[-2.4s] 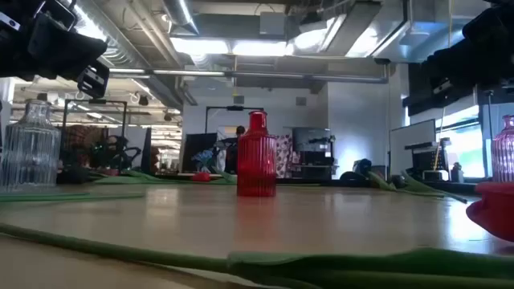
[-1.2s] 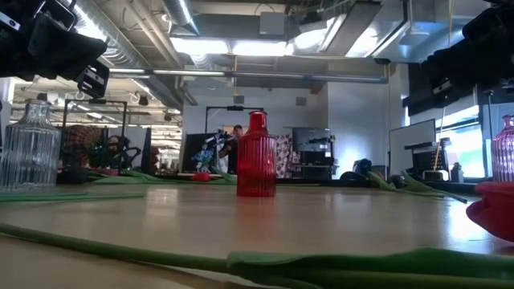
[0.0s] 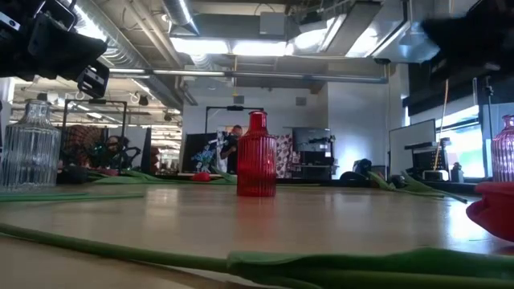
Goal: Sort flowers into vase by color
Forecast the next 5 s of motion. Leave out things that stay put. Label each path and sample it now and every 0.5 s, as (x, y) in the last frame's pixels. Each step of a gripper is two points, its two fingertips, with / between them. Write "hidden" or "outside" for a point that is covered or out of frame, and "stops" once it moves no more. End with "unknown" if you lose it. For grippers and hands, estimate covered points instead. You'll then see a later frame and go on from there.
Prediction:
red tulip: (381, 181) (381, 181) (381, 181) (381, 181) (381, 181) (381, 181) (383, 182) (328, 130) (282, 34) (263, 38) (262, 40)
robot's left gripper: (106, 50)/(104, 49) (106, 50)/(104, 49) (106, 50)/(104, 49) (106, 50)/(104, 49) (106, 50)/(104, 49) (106, 50)/(104, 49) (106, 50)/(104, 49) (106, 50)/(104, 49) (108, 33)/(106, 31) (107, 6)/(105, 4) (128, 32)/(123, 25)
robot's right gripper: (416, 29)/(413, 33) (361, 54)/(365, 68) (348, 109)/(363, 115) (397, 151)/(417, 153) (368, 162)/(388, 165) (368, 177)/(379, 177) (372, 184)/(374, 184) (302, 110)/(302, 111) outside outside outside

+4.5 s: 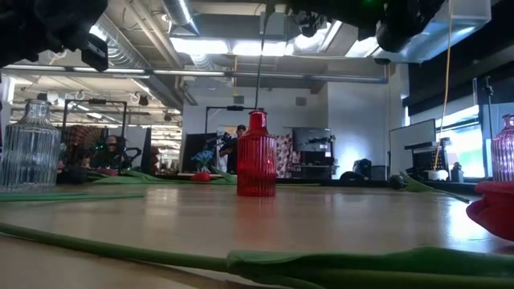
red tulip: (263, 38) (262, 40) (252, 61) (241, 74) (234, 67) stops
red tulip: (141, 177) (141, 177) (141, 177) (141, 177) (141, 177) (141, 177) (141, 177) (144, 177) (174, 114) hidden (250, 21)
robot's left gripper: (107, 6)/(105, 4) (128, 32)/(123, 25) (151, 68)/(150, 61) (171, 105)/(176, 103) (157, 146)/(158, 146) (147, 165)/(147, 165) (131, 174)/(140, 170) (131, 184)/(137, 181) (163, 133)/(163, 133) outside outside
robot's right gripper: outside outside (244, 17)/(249, 26) (281, 32)/(287, 46) outside/(330, 10) (325, 1)/(330, 29) (327, 21)/(333, 46) (319, 35)/(324, 62) (316, 9)/(318, 34) outside/(320, 4) outside

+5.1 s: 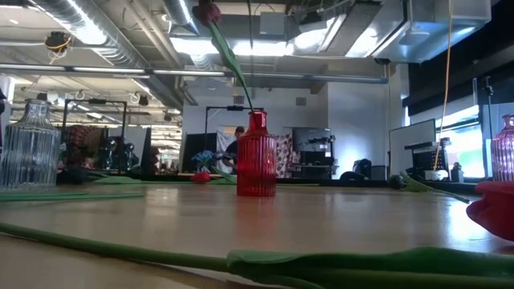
red tulip: (250, 21) (260, 50) (259, 52) (263, 58) (274, 66) stops
robot's left gripper: outside outside outside (258, 16)/(258, 13) (235, 7)/outside outside outside outside outside outside outside
robot's right gripper: outside outside outside outside outside outside/(335, 8) outside/(352, 4) outside outside outside outside

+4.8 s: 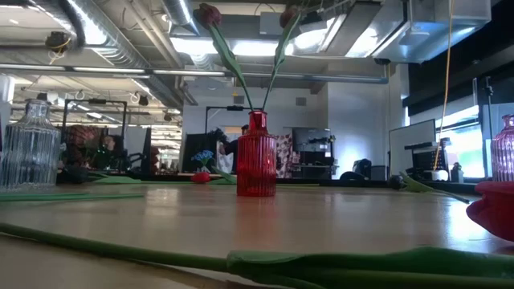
red tulip: (34, 194) (34, 194) (32, 194) (20, 181) hidden hidden hidden hidden hidden hidden hidden
robot's right gripper: outside outside/(375, 3) outside/(364, 16) outside/(364, 12) outside outside outside outside outside outside outside

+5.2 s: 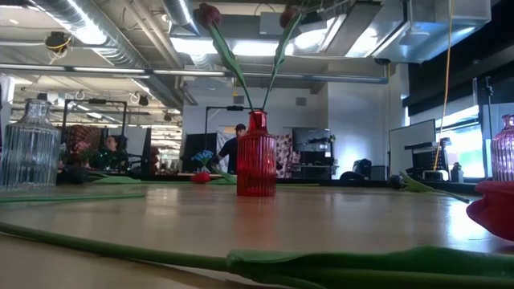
red tulip: (234, 68) (234, 68) (234, 68) (234, 68) (234, 68) (234, 68) (234, 68) (234, 68) (240, 67) (230, 59) (230, 54)
red tulip: hidden hidden (304, 8) (280, 12) (255, 15) (240, 28) (243, 46) (251, 50) (255, 58) (252, 61) (252, 66)
robot's left gripper: outside outside outside outside outside outside (247, 5)/(247, 5) outside (262, 14)/(261, 11) (250, 23)/(248, 12) (243, 6)/outside
robot's right gripper: outside outside outside outside outside outside outside outside outside outside (347, 49)/(360, 64)

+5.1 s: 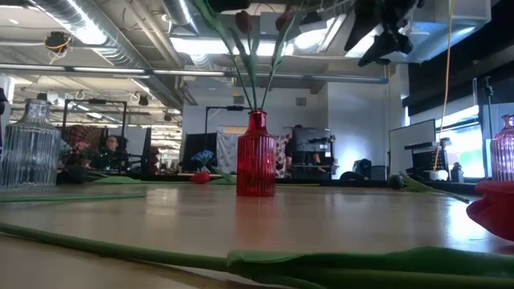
red tulip: (230, 53) (239, 56) (237, 63) stops
dark purple tulip: (421, 187) (421, 187) (421, 187) (421, 187) (419, 187) (395, 146) (399, 68) (440, 41) (473, 37) (489, 43) (504, 63)
robot's left gripper: (247, 7)/outside outside outside outside outside outside outside outside outside outside outside
robot's right gripper: (345, 51)/(358, 65) (342, 47)/(354, 61) (364, 90)/(383, 96) (389, 170)/(409, 168) (398, 182)/(401, 181) (364, 149)/(365, 149) (375, 30)/(376, 31) outside outside outside (512, 18)/(494, 28)

